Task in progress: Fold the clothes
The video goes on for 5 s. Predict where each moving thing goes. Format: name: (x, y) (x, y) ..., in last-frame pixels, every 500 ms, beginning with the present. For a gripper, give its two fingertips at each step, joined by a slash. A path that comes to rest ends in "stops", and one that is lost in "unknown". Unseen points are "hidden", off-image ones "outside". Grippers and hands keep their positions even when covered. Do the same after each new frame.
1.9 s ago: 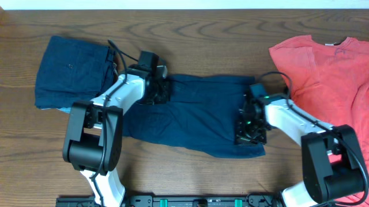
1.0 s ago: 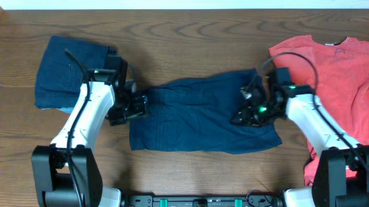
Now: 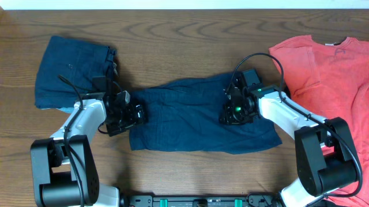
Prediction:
navy blue shorts: (205, 115) (212, 116) (218, 117) (219, 117) (220, 117) (223, 117) (222, 122) (200, 125) (187, 123) (176, 119) (174, 112)
robot's left gripper: (126, 128)/(147, 121) (146, 119)/(156, 115) (153, 122)/(162, 117) (147, 127)/(159, 123) (138, 130)/(157, 125) (161, 125)/(171, 122) (159, 137)/(160, 137) (138, 115)/(138, 115) (128, 113)/(129, 113) (125, 101)/(125, 101) (136, 89)/(136, 89)
robot's right gripper: (220, 121)/(224, 121) (220, 121)/(224, 121) (220, 121)/(224, 121) (221, 122)/(225, 122) (222, 123)/(225, 123) (222, 123)/(225, 123) (223, 124)/(225, 124) (228, 125)/(231, 126) (236, 121)/(240, 121) (228, 122)/(231, 122) (226, 133)/(227, 133)

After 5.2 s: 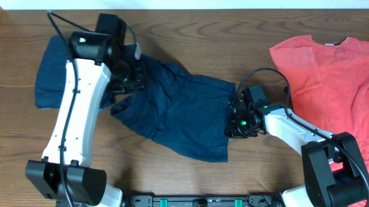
navy blue shorts: (176, 108) (193, 116) (199, 118) (204, 121) (206, 121) (205, 121) (203, 119) (216, 108) (219, 106) (221, 105) (228, 107)
robot's left gripper: (146, 87)/(147, 87) (192, 102)/(193, 102) (215, 109)/(217, 109) (221, 114)/(230, 116) (215, 114)/(229, 116) (192, 113)/(210, 118) (186, 109)/(205, 115) (185, 106)/(204, 112) (182, 112)/(201, 117) (180, 111)/(198, 116) (179, 114)/(195, 119)
robot's right gripper: (226, 133)/(227, 134) (225, 134)/(227, 134) (225, 134)/(227, 134) (224, 137)/(231, 137) (243, 132)/(255, 134) (238, 105)/(249, 106) (232, 104)/(232, 104) (250, 91)/(250, 91) (264, 100)/(275, 103) (226, 127)/(239, 126) (242, 136)/(242, 136)

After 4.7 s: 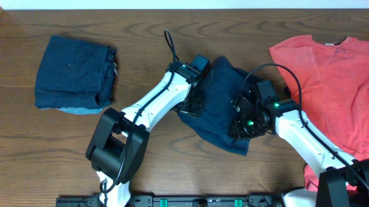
navy blue shorts: (222, 105) (232, 108) (231, 108) (227, 111) (224, 113) (224, 114) (224, 114) (224, 114) (224, 114) (219, 115) (206, 116)
robot's left gripper: (179, 111)/(197, 116) (177, 119)/(188, 124) (199, 103)/(202, 104) (209, 125)/(210, 125) (187, 133)/(191, 133) (200, 84)/(207, 86) (200, 88)/(206, 89) (171, 82)/(178, 81) (200, 124)/(208, 125) (183, 128)/(186, 127) (159, 91)/(164, 90)
robot's right gripper: (230, 134)/(231, 134) (249, 136)/(249, 136) (244, 128)/(244, 128) (242, 141)/(242, 141) (250, 149)/(250, 149) (240, 111)/(241, 111) (244, 127)/(244, 127) (243, 130)/(244, 130) (259, 109)/(261, 110) (259, 107)/(261, 107) (238, 108)/(240, 108)

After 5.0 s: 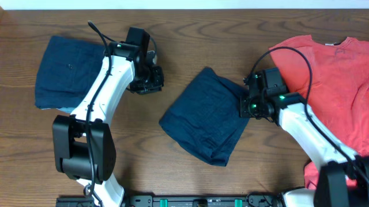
navy blue shorts: (206, 116) (206, 116) (206, 108) (204, 107) (203, 106) (205, 106) (207, 106) (204, 103) (193, 97) (101, 36) (80, 63)
robot's left gripper: (159, 91)/(164, 90) (185, 126)/(193, 126) (177, 103)/(182, 102) (163, 102)/(183, 98) (154, 113)/(177, 106) (167, 119)/(186, 111) (187, 115)/(196, 110) (189, 121)/(190, 120) (184, 96)/(185, 95) (97, 35)/(98, 34) (69, 68)/(69, 67)
robot's right gripper: (238, 108)/(240, 108) (242, 115)/(242, 115) (243, 123)/(243, 123) (238, 106)/(238, 106) (234, 117)/(234, 117) (234, 117)/(234, 117) (234, 117)/(234, 117) (235, 122)/(235, 122) (240, 108)/(241, 108) stops

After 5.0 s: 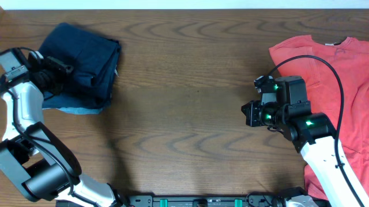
robot's left gripper: (69, 68)/(69, 67) (64, 98)/(71, 83) (35, 62)/(36, 62) (63, 81)/(65, 79) (65, 70)/(77, 65) (91, 76)/(127, 84) (83, 91)/(122, 99) stops
robot's right gripper: (243, 108)/(243, 108) (242, 109)/(243, 109) (243, 108)/(244, 108) (243, 108)/(244, 108) (247, 101)/(247, 101) (262, 101)/(267, 100) (252, 115)/(285, 105) (251, 119)/(284, 109) (255, 108)/(291, 88) (263, 126)/(300, 109) (253, 126)/(286, 111)

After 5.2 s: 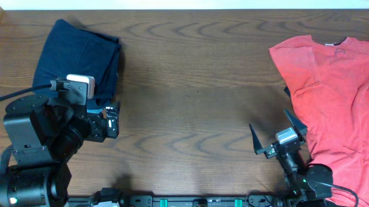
robot's left gripper: (82, 92)/(121, 100) (82, 92)/(121, 100) (82, 92)/(121, 100) (87, 91)/(126, 101) (94, 85)/(133, 98) (101, 111)/(136, 119) (105, 112)/(138, 119) (108, 115)/(139, 122) stops

